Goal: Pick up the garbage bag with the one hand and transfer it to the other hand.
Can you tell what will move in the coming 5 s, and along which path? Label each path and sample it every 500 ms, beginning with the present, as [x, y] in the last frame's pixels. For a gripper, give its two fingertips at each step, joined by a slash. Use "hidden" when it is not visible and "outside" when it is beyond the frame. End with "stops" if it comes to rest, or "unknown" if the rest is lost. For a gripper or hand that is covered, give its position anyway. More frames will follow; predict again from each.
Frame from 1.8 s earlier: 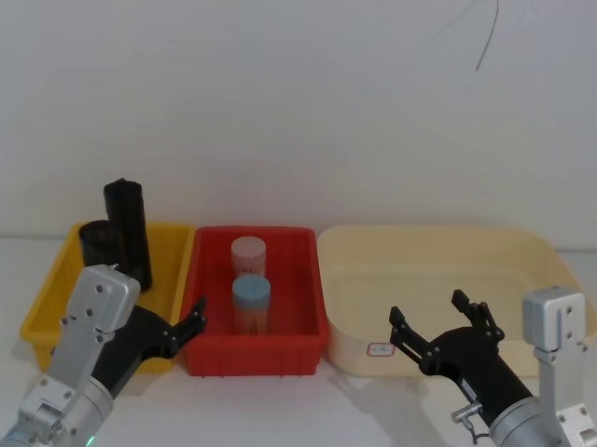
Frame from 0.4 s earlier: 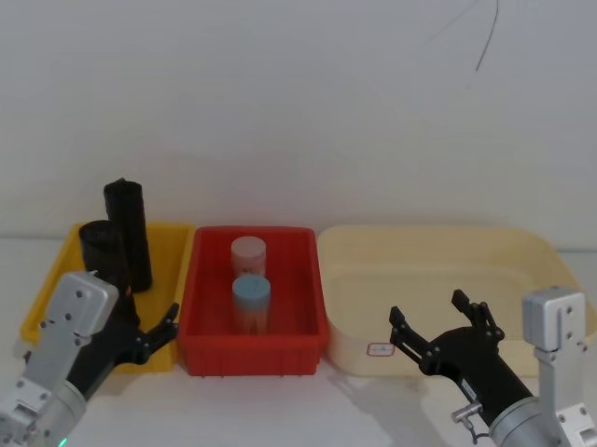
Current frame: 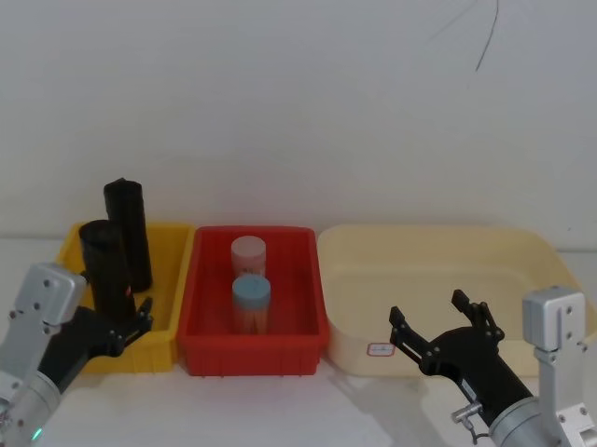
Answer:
black garbage bag roll: [109, 277] [109, 277] [109, 277] [109, 277] [111, 276] [121, 258] [147, 217] [198, 191] [267, 211] [318, 242] [330, 255]
robot's left gripper: [89, 274]/[148, 301] [68, 257]/[129, 279] [67, 255]/[126, 274] [71, 248]/[128, 265] [90, 243]/[135, 256] [107, 229]/[136, 238] [129, 176]/[158, 186] [185, 149]/[212, 161] [257, 168]/[280, 181] [319, 203]/[339, 215] [325, 213]/[345, 225]

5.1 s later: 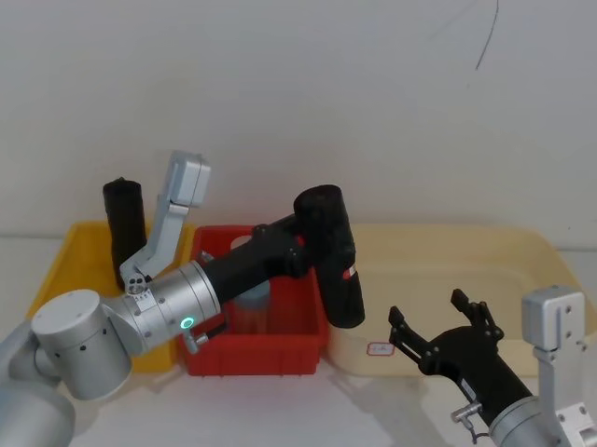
black garbage bag roll: [330, 256] [329, 258] [329, 258] [329, 258] [328, 258] [326, 259] [319, 261] [339, 251] [404, 227] [472, 244] [474, 269]
robot's left gripper: [325, 214]/[345, 225] [325, 215]/[344, 227] [324, 215]/[344, 227] [324, 216]/[344, 228] [325, 216]/[344, 228] [325, 216]/[344, 228] [324, 215]/[345, 228] [316, 212]/[353, 233] [315, 211]/[353, 234] [315, 211]/[353, 234] [304, 209]/[343, 231]
robot's right gripper: [392, 314]/[451, 295] [365, 313]/[421, 283] [320, 319]/[369, 276] [306, 318]/[351, 272] [309, 305]/[354, 262] [296, 301]/[334, 265] [298, 288]/[321, 267] [315, 275]/[338, 255] [387, 243]/[412, 228] [465, 222]/[500, 207] [467, 216]/[519, 190]

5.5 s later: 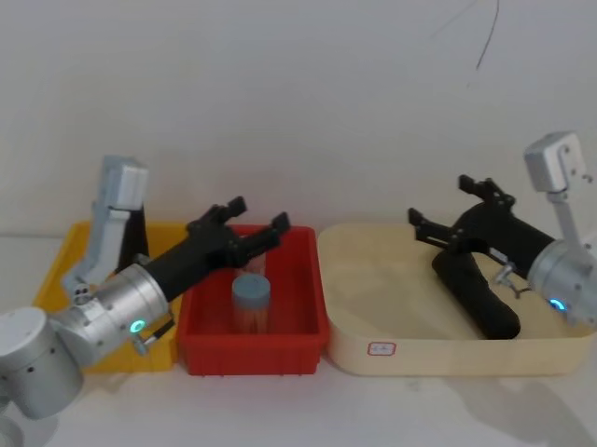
toothpick jar with blue lid: [251, 305] [251, 305] [251, 305] [251, 305] [251, 305] [251, 305] [251, 305] [249, 305] [240, 305] [249, 287] [307, 271]
robot's left gripper: [243, 200]/[286, 218] [167, 198]/[214, 213] [141, 200]/[189, 213] [133, 201]/[181, 214] stops
robot's right gripper: [408, 215]/[455, 182] [325, 240]/[365, 203] [262, 269]/[296, 230] [239, 283]/[271, 244] [245, 284]/[277, 246] [243, 300]/[272, 260] [237, 304]/[265, 264] [227, 312]/[251, 274] [221, 312]/[238, 283] [221, 281]/[240, 251] [263, 228]/[286, 197]

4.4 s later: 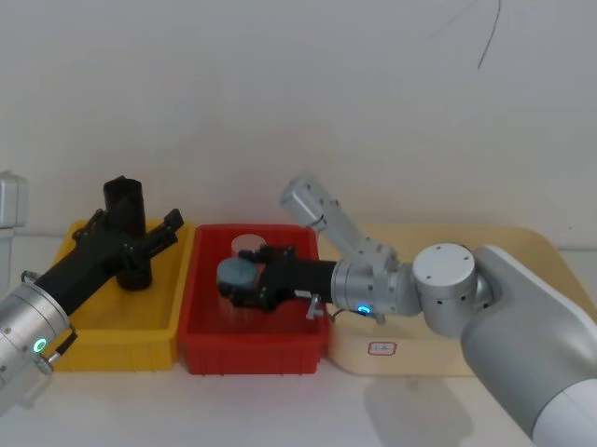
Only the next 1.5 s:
toothpick jar with blue lid: [237, 291] [295, 274] [353, 258] [388, 248]
robot's right gripper: [219, 290]/[238, 261] [249, 235]/[272, 204] [326, 223]/[353, 195] [389, 265]/[422, 236]

